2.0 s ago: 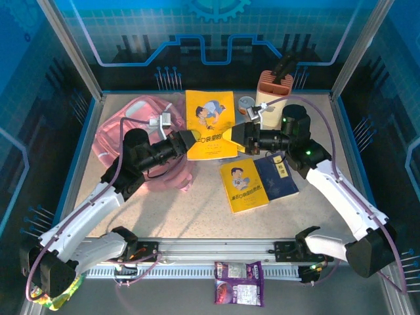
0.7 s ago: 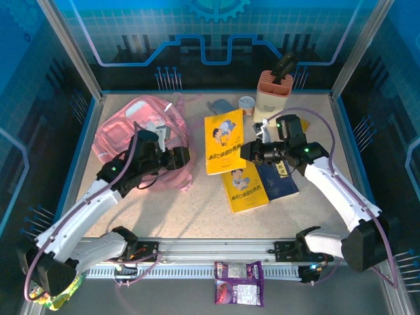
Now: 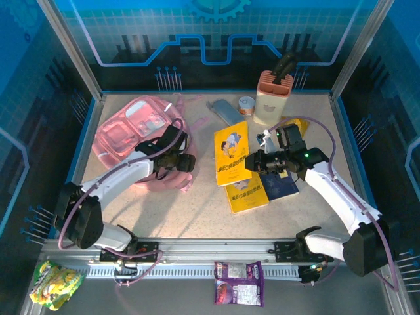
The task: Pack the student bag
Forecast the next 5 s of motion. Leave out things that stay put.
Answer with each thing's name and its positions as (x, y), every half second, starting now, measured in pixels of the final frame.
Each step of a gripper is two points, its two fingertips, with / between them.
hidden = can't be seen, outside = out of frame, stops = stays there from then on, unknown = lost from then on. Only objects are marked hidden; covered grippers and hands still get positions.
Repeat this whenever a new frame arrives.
pink backpack: (144, 142) (144, 142) (145, 141) (147, 142) (154, 147) (160, 152) (164, 155) (167, 157) stops
yellow book with crouching boy: (232, 154) (232, 155) (232, 155) (230, 156) (225, 157) (215, 161) (194, 163) (175, 164) (170, 161) (169, 161) (165, 157)
robot's left gripper: (176, 161)/(190, 164) (166, 153)/(180, 157) (170, 148)/(177, 151) (173, 146)/(173, 146) (170, 140)/(170, 140) (167, 136)/(167, 136) stops
robot's right gripper: (243, 165)/(245, 166) (243, 166)/(244, 166) (242, 165)/(243, 166) (241, 166)/(243, 166) (236, 165)/(237, 166) (227, 169)/(228, 170) (204, 186)/(206, 186) (182, 170)/(184, 170) (184, 169)/(193, 170) (187, 187)/(192, 186) (182, 171)/(185, 170)

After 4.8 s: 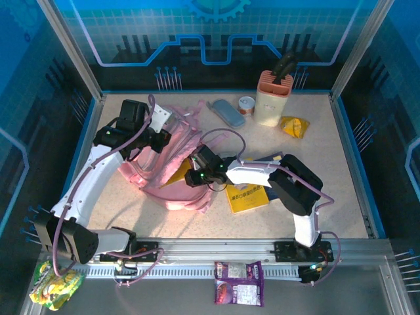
pink backpack: (167, 157) (167, 157) (167, 158) (166, 158) (165, 158) (163, 158) (163, 158) (156, 159) stops
yellow book with crouching boy: (168, 160) (161, 154) hidden hidden hidden hidden hidden hidden hidden hidden hidden
yellow book with reading man: (244, 186) (244, 186) (244, 186) (244, 186) (244, 186) (244, 186) (244, 186) (237, 185) (232, 184) stops
robot's left gripper: (169, 136)/(169, 136) (169, 135)/(169, 135) (172, 146)/(172, 146) (176, 156)/(181, 158) (195, 157)/(209, 160) (223, 182)/(237, 181) (221, 185)/(233, 182) (196, 190)/(210, 185) (204, 185)/(217, 181) (210, 188)/(222, 184) (211, 190)/(221, 187)
robot's right gripper: (187, 180)/(190, 179) (184, 173)/(191, 171) (210, 174)/(221, 170) (237, 172)/(252, 171) (244, 175)/(259, 177) (249, 185)/(265, 188) (251, 189)/(267, 193) (239, 194)/(256, 197) (241, 188)/(256, 191) (240, 191)/(253, 194) (236, 189)/(250, 192)

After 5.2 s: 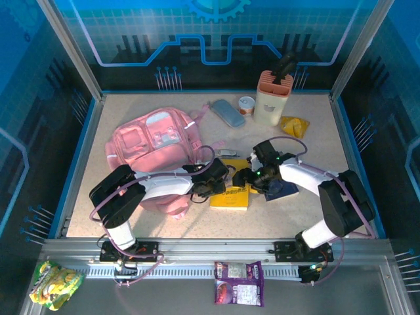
yellow book with reading man: (230, 184) (229, 182) (229, 181) (231, 170) (234, 159) (231, 154) (229, 148) (228, 145) (229, 144) (229, 143) (232, 146)
robot's left gripper: (211, 190)/(221, 188) (211, 191)/(220, 188) (211, 190)/(221, 188) (212, 181)/(225, 177) (207, 164)/(218, 158) (214, 163)/(224, 157) (214, 158)/(222, 152) (215, 152)/(217, 151) (217, 149)/(218, 148) (221, 147)/(222, 146) (217, 150)/(218, 149)
robot's right gripper: (234, 186)/(247, 190) (235, 183)/(243, 187) (239, 186)/(241, 186) (247, 181)/(248, 181) (245, 165)/(245, 165) (242, 157)/(243, 158) (241, 152)/(241, 152) (241, 155)/(242, 155) (241, 156)/(248, 166) (238, 147)/(239, 156) (239, 152)/(240, 154)

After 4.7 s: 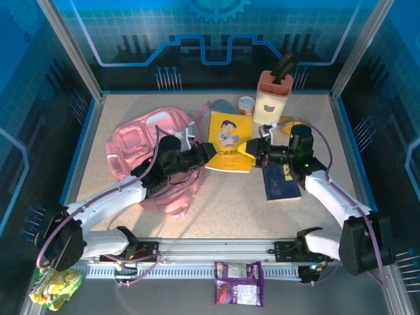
pink backpack: (156, 159) (156, 159) (156, 159) (156, 159) (156, 159) (156, 159) (155, 158) (157, 157) (160, 157) (164, 157) (165, 156)
yellow book with reading man: (230, 142) (234, 148) (238, 153) (241, 157) (241, 159) (241, 161) (241, 162) (225, 167) (200, 166) (174, 162) (171, 159)
robot's left gripper: (217, 150)/(218, 149) (217, 150)/(218, 149) (198, 160)/(210, 158) (175, 174)/(192, 176) (177, 170)/(191, 174) (178, 166)/(188, 170) (182, 161)/(183, 161) (172, 144)/(173, 144) (171, 135)/(171, 135) stops
robot's right gripper: (239, 149)/(240, 155) (240, 153)/(241, 154) (245, 158)/(246, 159) (249, 166)/(250, 166) (249, 169)/(250, 170) (249, 170)/(250, 170) (249, 170)/(251, 171) (236, 174)/(237, 175) (204, 175)/(205, 176) (180, 168)/(182, 169) (181, 164)/(192, 165)

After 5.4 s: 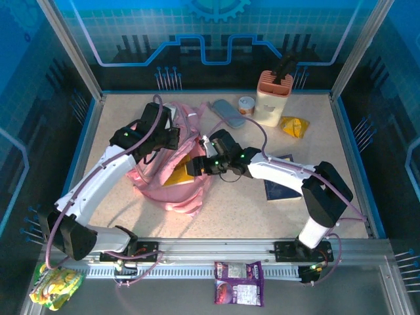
yellow book with reading man: (173, 159) (173, 159) (169, 157) (165, 153) hidden hidden hidden hidden hidden hidden hidden
dark blue book: (281, 178) (281, 178) (281, 178) (281, 178) (281, 178) (281, 178) (281, 178) (281, 178) (264, 179) (259, 179) (259, 179)
robot's left gripper: (173, 135)/(173, 135) (174, 135)/(174, 135) (175, 135)/(175, 135) (174, 134)/(174, 135) (179, 150)/(179, 150) (188, 164)/(202, 162) (215, 176)/(230, 173) (227, 173)/(243, 170) (225, 173)/(242, 169) (231, 170)/(247, 167) (238, 173)/(249, 172)
robot's right gripper: (187, 171)/(200, 170) (192, 185)/(196, 184) (186, 181)/(189, 180) (181, 174)/(186, 172) (211, 163)/(224, 160) (250, 158)/(272, 160) (280, 160)/(301, 170) (282, 165)/(301, 176) (260, 177)/(277, 184) (267, 178)/(278, 183) (265, 183)/(276, 187)

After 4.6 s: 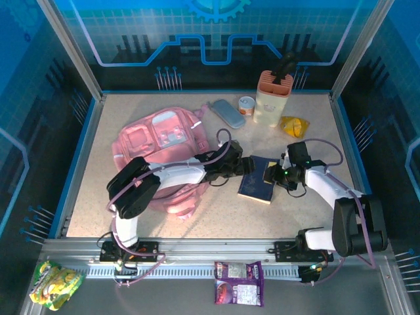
dark blue book: (259, 179) (259, 179) (259, 179) (258, 178) (257, 177) (257, 171) (247, 159) (234, 150) (228, 145) (227, 140) (224, 139)
robot's left gripper: (235, 168)/(250, 166) (240, 175)/(250, 173) (241, 177)/(248, 176) (241, 177)/(247, 176) (241, 177)/(247, 176) (236, 171)/(248, 169) (207, 155)/(223, 149) (210, 155)/(217, 150) (215, 148)/(216, 148) (213, 144)/(213, 144) (213, 144)/(214, 144)
robot's right gripper: (266, 178)/(278, 183) (264, 183)/(275, 188) (263, 179)/(274, 184) (265, 179)/(273, 182) (268, 179)/(271, 180) (270, 173)/(270, 173) (262, 161)/(262, 162) (246, 152)/(247, 153) (244, 152)/(244, 152) (242, 153)/(251, 160) (231, 152)/(236, 157)

